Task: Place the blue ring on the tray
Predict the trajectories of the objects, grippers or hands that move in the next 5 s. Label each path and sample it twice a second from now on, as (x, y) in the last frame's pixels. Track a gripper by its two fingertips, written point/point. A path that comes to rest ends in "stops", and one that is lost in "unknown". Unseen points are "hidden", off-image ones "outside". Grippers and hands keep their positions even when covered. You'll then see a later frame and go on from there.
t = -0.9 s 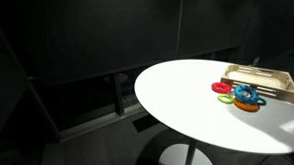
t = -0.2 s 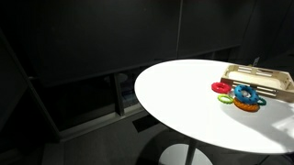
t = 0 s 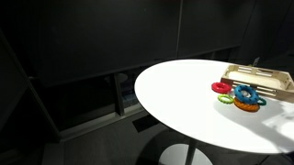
blue ring: (246, 94) (246, 94) (246, 94) (246, 94) (246, 94) (245, 94) (245, 94) (247, 94) (247, 94) (245, 84) (247, 77)
gripper: outside outside/(287, 50) (286, 61)/(268, 63) (284, 63)/(266, 65) (278, 70)/(260, 72) (270, 84)/(253, 86) (265, 92)/(249, 94) (259, 94)/(249, 96) (255, 94)/(250, 95) (254, 86)/(248, 86) (256, 71)/(250, 71)

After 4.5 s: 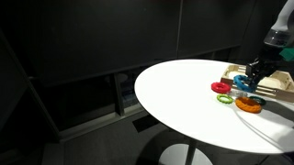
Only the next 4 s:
blue ring: (245, 83) (247, 76) (249, 69) (251, 71) (253, 79) (254, 85) stops
gripper: (254, 85)/(248, 85) (257, 70)/(251, 70) (259, 67)/(253, 66) (261, 76)/(254, 75) (263, 83)/(256, 82) (268, 83)/(254, 82) (275, 72)/(254, 71) (287, 62)/(267, 62) outside/(290, 50)

